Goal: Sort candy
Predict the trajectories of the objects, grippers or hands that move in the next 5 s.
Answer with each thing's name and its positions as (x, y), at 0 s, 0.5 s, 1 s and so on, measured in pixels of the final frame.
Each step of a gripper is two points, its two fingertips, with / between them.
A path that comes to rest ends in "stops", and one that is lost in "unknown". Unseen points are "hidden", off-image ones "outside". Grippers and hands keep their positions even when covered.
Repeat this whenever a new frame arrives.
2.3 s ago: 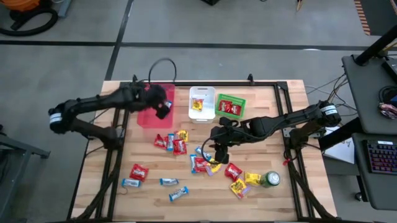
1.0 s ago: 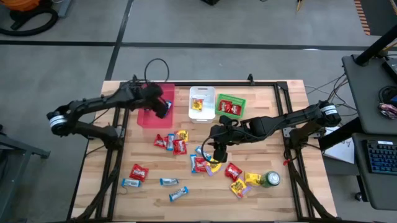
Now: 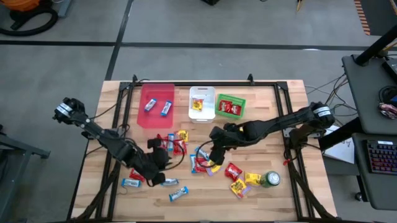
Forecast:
robot's left gripper: (171, 159)/(172, 163) (171, 161)/(171, 164) (171, 160)/(171, 163) (170, 159)/(170, 163) (171, 158)/(171, 161) (171, 158)/(171, 161) (171, 158)/(172, 161) (172, 158)/(172, 162) (172, 159)/(173, 162) (175, 158)/(175, 161) (181, 159)/(182, 162)
robot's right gripper: (211, 150)/(214, 146) (218, 163)/(220, 159) (217, 162)/(220, 158) (217, 162)/(220, 159) (213, 161)/(216, 158) (215, 161)/(218, 157) (215, 160)/(217, 157) (214, 158)/(214, 157) (213, 156)/(213, 156) (214, 158)/(214, 158) (218, 159)/(218, 159)

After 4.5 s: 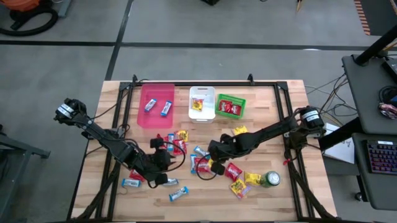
robot's left gripper: (175, 158)/(175, 161) (181, 159)/(182, 162) (189, 160)/(189, 164) (202, 161)/(202, 164) (197, 164)/(198, 167) (196, 164)/(196, 167) (204, 165)/(204, 168) (211, 167)/(211, 170) (210, 167)/(210, 170) stops
robot's right gripper: (214, 158)/(214, 158) (218, 159)/(218, 159) (218, 158)/(218, 158) (222, 168)/(222, 168) (221, 164)/(221, 164) (221, 161)/(221, 161) (222, 163)/(223, 161) (221, 166)/(224, 159) (217, 167)/(218, 158) (215, 167)/(216, 159) (214, 167)/(216, 163)

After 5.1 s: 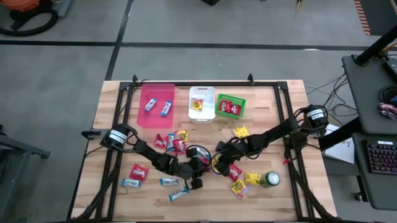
yellow candy packet: (216, 165) (216, 165) (214, 163) (209, 143) (203, 118) (198, 95) hidden hidden hidden (203, 98) (203, 98)
robot's left gripper: (208, 165)/(209, 168) (208, 165)/(209, 168) (205, 162)/(205, 165) (193, 150)/(194, 153) (178, 136)/(179, 139) (175, 133)/(175, 137) (174, 133)/(175, 137) (174, 134)/(175, 137) (174, 137)/(174, 139) (165, 149)/(166, 151) (159, 149)/(160, 155)
robot's right gripper: (215, 167)/(216, 163) (216, 165)/(216, 165) (215, 163)/(215, 163) (210, 141)/(210, 141) (204, 106)/(204, 106) (199, 97)/(199, 97) (200, 96)/(201, 95) (201, 96)/(202, 95) (198, 100)/(199, 99) (203, 130)/(203, 129) (206, 140)/(206, 139)

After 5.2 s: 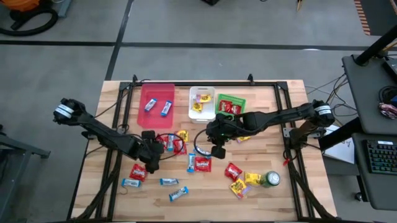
red Skittles packet: (162, 142) (162, 142) (162, 142) hidden hidden (174, 170) (174, 170) (175, 168) (177, 167) (181, 162) (185, 160)
robot's left gripper: (159, 146)/(160, 154) (159, 142)/(161, 151) (159, 143)/(160, 148) (160, 149)/(160, 149) (166, 153)/(166, 153) (174, 156)/(174, 156) (173, 164)/(173, 166) (173, 163)/(174, 170) (174, 165)/(174, 165) (181, 161)/(181, 161) (185, 159)/(185, 159)
robot's right gripper: (208, 140)/(208, 139) (208, 140)/(208, 139) (208, 141)/(208, 140) (210, 142)/(210, 141) (201, 148)/(201, 147) (192, 154)/(192, 150) (188, 158)/(187, 150) (189, 161)/(188, 153) (188, 162)/(188, 154) stops

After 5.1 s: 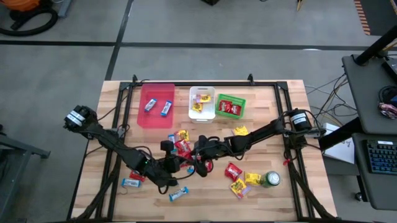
red Skittles packet: (185, 160) (196, 141) (206, 122) (220, 104) hidden hidden hidden (226, 104) stops
robot's left gripper: (185, 159)/(185, 159) (185, 159)/(185, 159) (176, 149)/(177, 152) (172, 145)/(172, 147) (170, 145)/(171, 147) (169, 147)/(169, 149) (167, 145)/(169, 148) (166, 164)/(166, 169) (168, 171)/(168, 181) (168, 178)/(168, 186) (165, 180)/(165, 181)
robot's right gripper: (186, 162)/(187, 156) (187, 159)/(187, 158) (200, 134)/(200, 134) (224, 103)/(225, 103) (224, 104)/(226, 102) (222, 102)/(225, 100) (218, 115)/(220, 112) (217, 128)/(218, 125) stops

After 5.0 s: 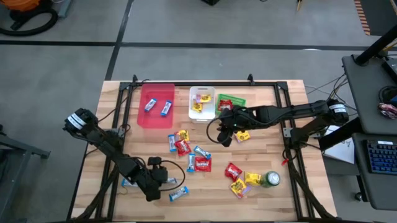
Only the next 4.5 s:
blue and white candy bar: (168, 181) (165, 161) hidden hidden (159, 111) stops
robot's left gripper: (165, 180)/(165, 181) (164, 159)/(164, 159) (149, 108)/(149, 109) (147, 103)/(149, 105) (153, 107)/(157, 110) (167, 125)/(169, 130) (169, 132)/(171, 138) stops
robot's right gripper: (218, 129)/(219, 126) (218, 129)/(219, 126) (218, 129)/(219, 126) (218, 129)/(219, 126) (218, 131)/(219, 128) (228, 138)/(230, 136) (235, 140)/(238, 138) (236, 140)/(238, 137) (234, 139)/(236, 137) (228, 141)/(230, 138)

